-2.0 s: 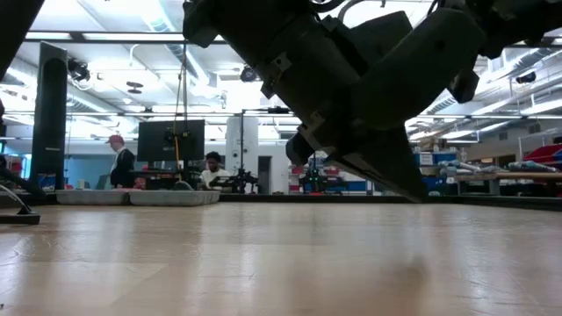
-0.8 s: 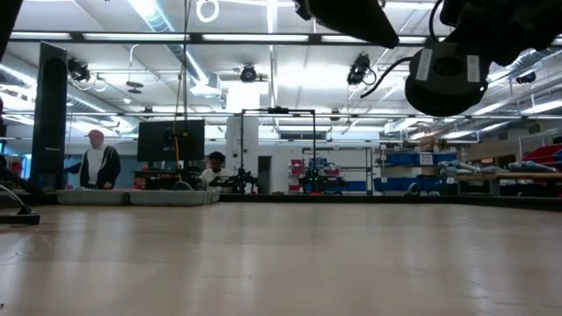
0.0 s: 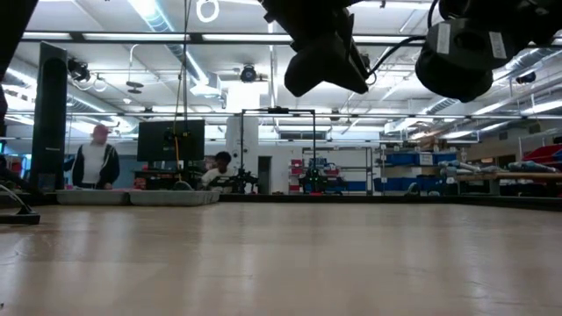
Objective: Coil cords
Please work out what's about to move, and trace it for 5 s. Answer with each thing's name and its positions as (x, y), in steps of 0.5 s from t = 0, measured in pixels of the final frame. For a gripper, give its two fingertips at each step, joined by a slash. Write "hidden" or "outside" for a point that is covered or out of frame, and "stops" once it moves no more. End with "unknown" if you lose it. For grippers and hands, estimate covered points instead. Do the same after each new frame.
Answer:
black cable spool: (460, 60) (452, 68) (454, 60) (451, 56) (437, 51) (416, 39) (394, 27) (386, 25) (387, 31) (382, 28) (389, 65)
black cable: (411, 54) (406, 59) (407, 52) (405, 47) (399, 45) (390, 39) (382, 34) (376, 36) (373, 41) (376, 38) (384, 71)
robot's left gripper: (366, 78)/(365, 90) (363, 65)/(362, 79) (367, 64)/(366, 78) (368, 67)/(368, 69) (349, 93)/(349, 93) (357, 76)/(357, 76) (373, 61)/(373, 61) (355, 83)/(355, 83) (356, 83)/(356, 83) (380, 57)/(380, 57) (386, 68)/(386, 68)
robot's right gripper: (424, 52)/(424, 52) (417, 61)/(417, 61) (418, 52)/(418, 52) (417, 47)/(417, 47) (409, 51)/(409, 51) (391, 20)/(391, 20) (368, 25)/(368, 25) (369, 23)/(369, 23) (375, 24)/(375, 24) (371, 19)/(371, 19) (364, 50)/(364, 50)

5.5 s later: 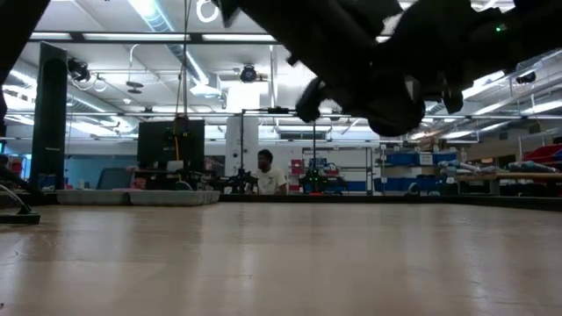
black cable spool: (397, 105) (407, 126) (417, 147) (426, 168) (433, 175) (438, 179) (444, 184) stops
black cable: (393, 107) (404, 129) (415, 151) (426, 174) (436, 184) (443, 187) (449, 193) (452, 199) (451, 199) (449, 197) (447, 197)
robot's left gripper: (413, 117)/(413, 117) (436, 129)/(436, 129) (444, 165)/(444, 165) (439, 178)/(439, 178) (449, 190)/(459, 187) (451, 191)/(463, 188) (450, 210)/(462, 207) (440, 216)/(452, 213) (435, 222)/(446, 220) (395, 214)/(403, 213) (393, 208)/(401, 208)
robot's right gripper: (377, 94)/(377, 94) (395, 121)/(395, 121) (402, 146)/(402, 146) (408, 158)/(408, 158) (410, 158)/(410, 158) (415, 163)/(415, 163) (423, 167)/(423, 167) (430, 161)/(430, 161) (440, 163)/(437, 166) (448, 161)/(443, 165) (452, 153)/(445, 159)

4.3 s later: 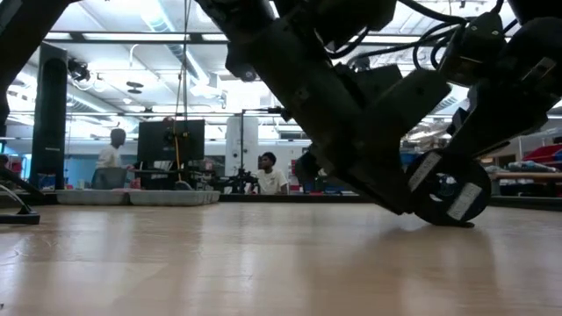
black cable spool: (448, 187) (452, 187) (436, 188) (421, 199) (437, 204) stops
black cable: (448, 197) (450, 197) (439, 199) (424, 209) stops
robot's left gripper: (402, 210)/(411, 209) (397, 210)/(406, 210) (393, 199)/(401, 199) (378, 205)/(386, 205) (356, 146)/(363, 144) outside outside outside (209, 1)/outside (160, 47)/(148, 36) (166, 57)/(155, 47)
robot's right gripper: (444, 162)/(439, 167) (450, 158)/(444, 164) (449, 134)/(442, 141) (466, 130)/(457, 138) (487, 51)/(475, 63) outside outside outside outside outside outside

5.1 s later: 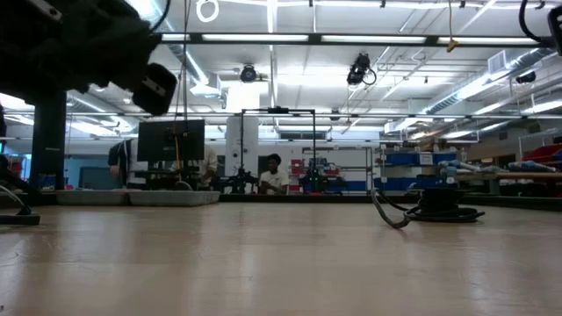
robot's left gripper: (163, 43)/(152, 33) (121, 43)/(109, 33) (94, 42)/(81, 32) outside outside stops

